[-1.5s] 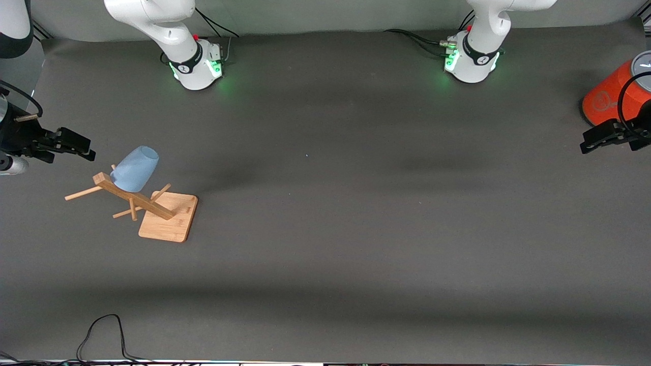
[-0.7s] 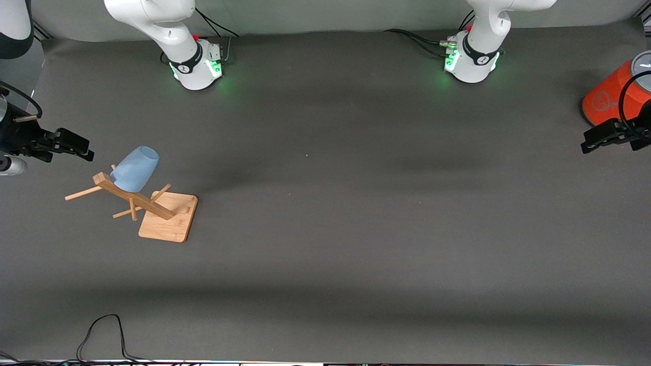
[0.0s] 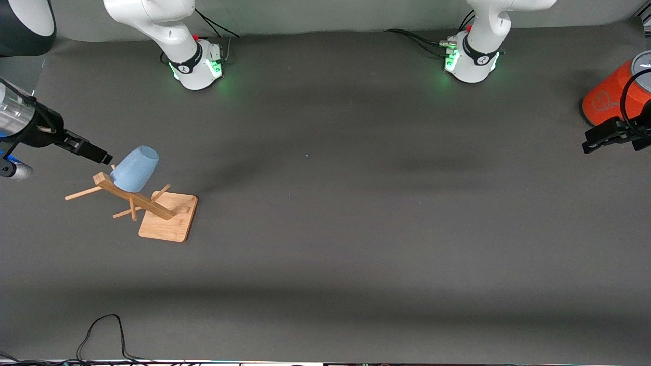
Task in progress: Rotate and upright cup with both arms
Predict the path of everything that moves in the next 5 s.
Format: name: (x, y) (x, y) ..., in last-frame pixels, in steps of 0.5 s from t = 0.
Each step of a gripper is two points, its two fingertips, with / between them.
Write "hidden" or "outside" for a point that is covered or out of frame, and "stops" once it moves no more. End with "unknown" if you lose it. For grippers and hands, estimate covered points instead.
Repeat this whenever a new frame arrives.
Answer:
light blue cup: (135, 169) (135, 169) (135, 169) (134, 168) (133, 167) (131, 166) (153, 149) (204, 131) (284, 130) (334, 143) (350, 158)
robot's right gripper: (79, 145)/(109, 160) (93, 132)/(113, 157) (110, 149)/(126, 173) (128, 157)/(142, 181) (132, 159)/(144, 179) (128, 158)/(140, 178) (146, 142)/(161, 161) (201, 120)/(217, 140) (281, 118)/(293, 139) (333, 133)/(338, 155) (348, 148)/(348, 169)

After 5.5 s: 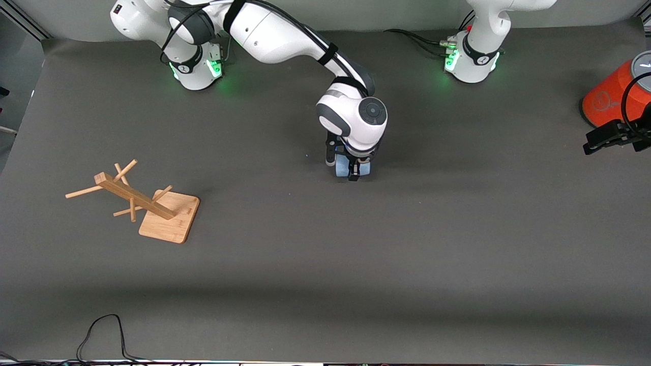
robot's left gripper: (587, 150)/(634, 147) (586, 151)/(631, 147) (585, 150)/(631, 147) (585, 151)/(631, 147) (575, 149)/(619, 143) (499, 154)/(540, 147) (402, 157)/(437, 149) (348, 167)/(375, 152) (329, 164)/(351, 151) (334, 171)/(353, 159) (349, 169)/(357, 164)
robot's right gripper: (351, 157)/(350, 176) (350, 158)/(349, 180) (352, 159)/(350, 183) (340, 150)/(340, 178) (257, 138)/(268, 170) (131, 142)/(158, 166) (58, 155)/(93, 161) (48, 169)/(86, 169) stops

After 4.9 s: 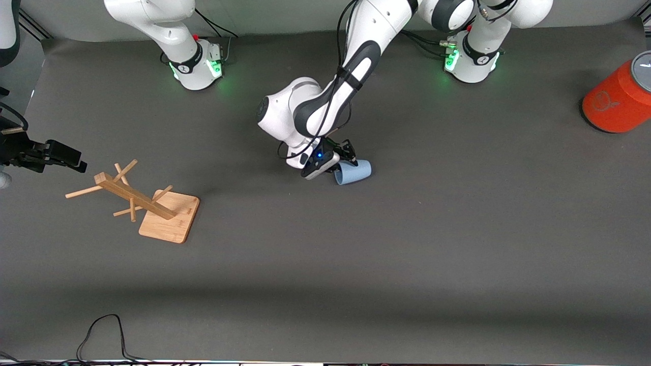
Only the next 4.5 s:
robot's left gripper: (347, 170)/(357, 164) (354, 166)/(357, 165) (359, 176)/(362, 175) (365, 183)/(368, 182) (371, 170)/(373, 169) (361, 168)/(373, 167) (352, 166)/(379, 162) (399, 178)/(432, 173) (519, 192)/(558, 188) (594, 146)/(641, 145)

